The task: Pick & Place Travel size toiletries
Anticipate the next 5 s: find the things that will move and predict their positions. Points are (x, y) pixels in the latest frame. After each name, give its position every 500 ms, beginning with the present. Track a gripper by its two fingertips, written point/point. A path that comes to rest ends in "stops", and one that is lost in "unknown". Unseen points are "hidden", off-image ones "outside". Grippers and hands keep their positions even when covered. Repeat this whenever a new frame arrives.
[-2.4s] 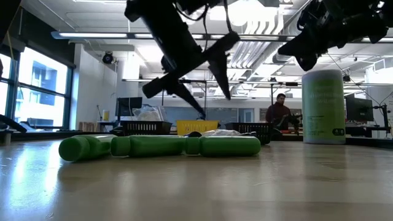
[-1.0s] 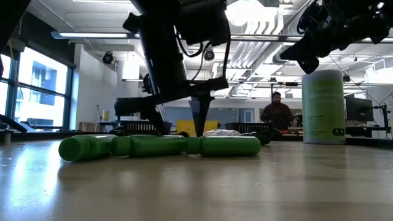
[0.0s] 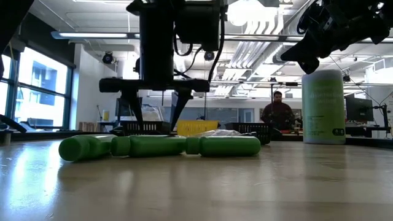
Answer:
dark toiletry tube: hidden hidden hidden hidden hidden hidden hidden (176, 96) (198, 81) (200, 101) (197, 107)
robot's left gripper: (141, 131)/(168, 130) (136, 140)/(164, 141) (135, 144)/(163, 145) (138, 147)/(164, 148) (144, 147)/(160, 147) (144, 147)/(159, 147) (139, 134)/(153, 136) (175, 91)/(188, 92) (192, 85)/(202, 85) (193, 106)/(203, 107) (189, 110)/(198, 111)

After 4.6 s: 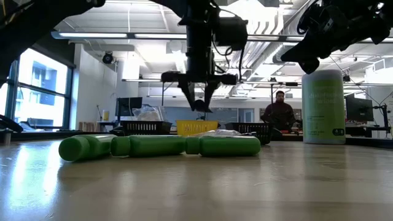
robot's left gripper: (193, 109)/(203, 110) (189, 110)/(198, 111) (186, 110)/(201, 112) (204, 103)/(210, 103) (227, 83)/(228, 83) (241, 77)/(241, 77) (253, 74)/(253, 74) (211, 65)/(211, 65) (155, 47)/(155, 47) (125, 31)/(125, 31) (108, 28)/(108, 28)
robot's right gripper: (281, 58)/(281, 58) (281, 58)/(281, 58) (281, 58)/(281, 58) (281, 58)/(281, 58) (282, 60)/(282, 60) (281, 63)/(281, 63) (280, 68)/(280, 68) (278, 69)/(278, 69) (265, 71)/(265, 71) (248, 76)/(248, 76) (230, 69)/(230, 69)

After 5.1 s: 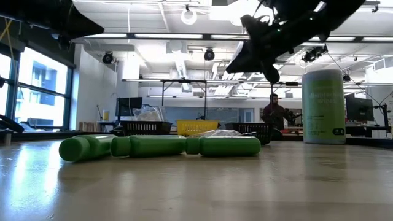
clear plastic bag with white contents: (217, 137) (217, 137) (217, 137) (217, 137) (215, 137) (211, 136) (200, 96) (192, 66) (188, 47) (183, 29) (182, 37)
robot's left gripper: (105, 31)/(105, 31) (105, 33)/(105, 33) (105, 33)/(105, 33) (105, 33)/(105, 33) (105, 33)/(105, 33) (105, 33)/(105, 33) (105, 33)/(105, 33) (104, 38)/(105, 28) (109, 29)/(110, 14) (131, 38)/(135, 27) (148, 45)/(154, 33)
robot's right gripper: (226, 72)/(226, 72) (243, 98)/(243, 98) (244, 110)/(257, 121) (221, 124)/(246, 146) (225, 136)/(240, 149) (227, 137)/(228, 138) (214, 94)/(214, 94) (203, 65)/(203, 65) (193, 29)/(193, 29) (193, 31)/(194, 31) (194, 39)/(194, 39)

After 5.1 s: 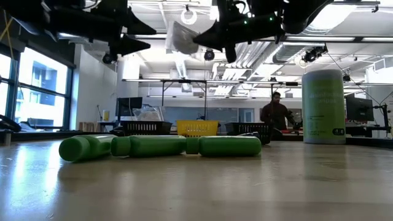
clear plastic bag with white contents: (182, 38) (186, 44) (187, 43) (187, 44) (187, 45) (187, 46) (187, 47) (184, 52) (173, 64) (152, 82) (140, 96)
robot's left gripper: (152, 45)/(157, 32) (169, 57)/(175, 46) (182, 56)/(188, 46) (181, 60)/(187, 50) (183, 57)/(185, 54) (184, 58)/(184, 57) (184, 57)/(184, 57) (184, 58)/(184, 58) (169, 66)/(169, 66) (146, 86)/(146, 86) (131, 103)/(131, 103)
robot's right gripper: (195, 41)/(195, 41) (198, 45)/(198, 45) (198, 45)/(198, 45) (198, 46)/(198, 46) (198, 47)/(198, 47) (198, 48)/(198, 48) (197, 45)/(198, 47) (202, 40)/(208, 51) (225, 34)/(234, 43) (226, 41)/(236, 48) (229, 43)/(239, 50)

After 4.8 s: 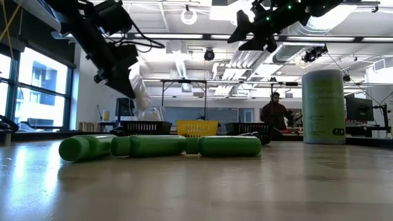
clear plastic bag with white contents: (139, 93) (141, 100) (145, 108) (150, 114) stops
robot's left gripper: (134, 97)/(134, 97) (130, 111)/(130, 111) (135, 111)/(136, 110) (153, 96)/(158, 92) (170, 71)/(173, 67) (172, 68)/(173, 67) (173, 67)/(173, 66) (179, 60)/(179, 58) (177, 64)/(177, 63) (180, 55)/(180, 54) (184, 43)/(184, 42)
robot's right gripper: (228, 42)/(238, 49) (228, 43)/(239, 50) (228, 43)/(239, 50) (227, 42)/(237, 50) (225, 44)/(234, 52) (225, 44)/(229, 57) (228, 48)/(232, 62) (228, 42)/(228, 56) (229, 31)/(226, 47) (227, 32)/(228, 52) (226, 23)/(226, 44)

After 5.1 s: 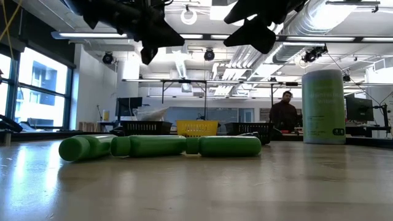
small green bottle: (223, 146) (223, 146) (223, 146) (223, 146) (225, 146) (226, 146) (225, 121) (224, 90) (224, 59) (230, 71) (239, 93)
robot's left gripper: (184, 43)/(184, 42) (183, 47)/(184, 46) (160, 11)/(160, 10) (155, 8)/(155, 7) (153, 13)/(153, 12) (153, 14)/(153, 12) (153, 14)/(153, 12) (153, 14)/(153, 13) (154, 15)/(153, 14) (154, 17)/(154, 16) (154, 19)/(154, 18)
robot's right gripper: (226, 22)/(225, 43) (226, 22)/(225, 43) (216, 14)/(213, 38) (217, 95)/(216, 107) (230, 143)/(226, 144) (235, 159)/(230, 156) (233, 157)/(229, 155) (225, 105)/(224, 110) (220, 55)/(224, 61) (235, 79)/(241, 82) (239, 117)/(247, 118)

